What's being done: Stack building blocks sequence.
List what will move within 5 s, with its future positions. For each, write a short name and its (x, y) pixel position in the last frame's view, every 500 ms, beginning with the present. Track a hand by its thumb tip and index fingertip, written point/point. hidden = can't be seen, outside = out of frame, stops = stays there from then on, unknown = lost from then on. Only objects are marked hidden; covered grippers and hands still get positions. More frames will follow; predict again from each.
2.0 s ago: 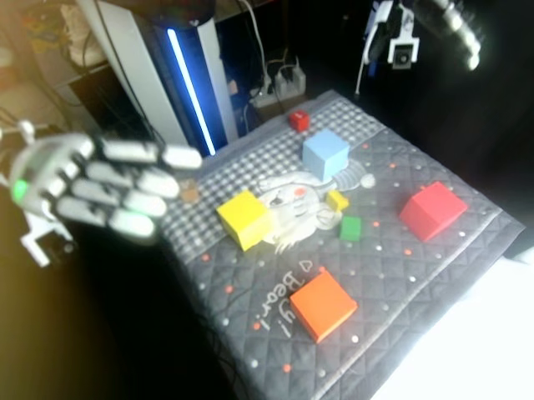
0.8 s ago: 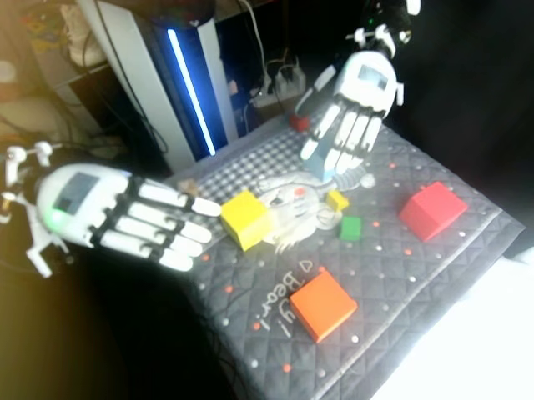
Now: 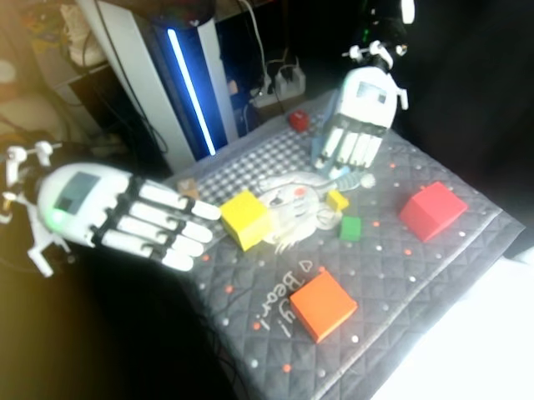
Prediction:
light blue cube: (335, 153) (376, 139) (448, 143) (464, 171) (456, 184) (454, 188) stops
left robot hand: (150, 218)/(220, 214) (150, 218)/(220, 213) (152, 220)/(220, 216) (154, 222)/(222, 218) (154, 223)/(221, 220) (154, 223)/(222, 220) (154, 223)/(222, 220) (158, 224)/(227, 213) (166, 227)/(236, 200) (178, 227)/(248, 186) (219, 210)/(286, 175)
right robot hand: (320, 133)/(318, 168) (355, 113)/(360, 149) (417, 131)/(449, 152) (431, 158)/(469, 187) (426, 170)/(460, 201) (426, 173)/(458, 206) (422, 177)/(461, 212) (407, 166)/(464, 200) (386, 140)/(466, 165) (363, 115)/(463, 131) (332, 95)/(408, 96)

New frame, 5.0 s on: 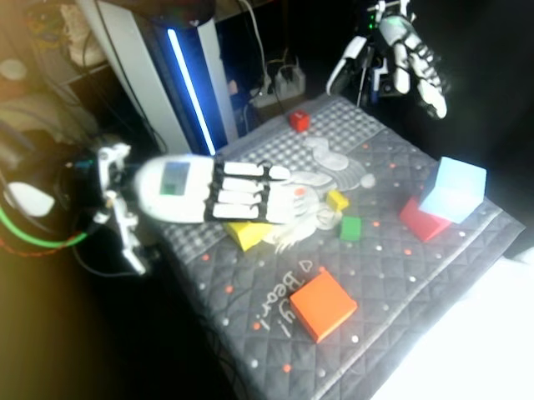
large yellow cube: (246, 220) (246, 220) (250, 216) (254, 212) (257, 210) hidden hidden hidden (331, 298) stops
left robot hand: (224, 208)/(290, 174) (222, 213)/(294, 199) (226, 211)/(293, 193) (231, 209)/(292, 187) (247, 222)/(308, 203) (282, 255)/(348, 251) (297, 271)/(367, 273) (300, 275)/(370, 277) (303, 279)/(374, 281) (297, 273)/(375, 261) (284, 259)/(374, 224)
right robot hand: (329, 93)/(403, 93) (337, 94)/(416, 92) (339, 95)/(416, 94) (340, 96)/(415, 97) (341, 97)/(414, 99) (339, 97)/(413, 100) (338, 98)/(412, 102) (337, 98)/(409, 104) (335, 98)/(407, 107) (337, 97)/(408, 104) (340, 96)/(413, 99)

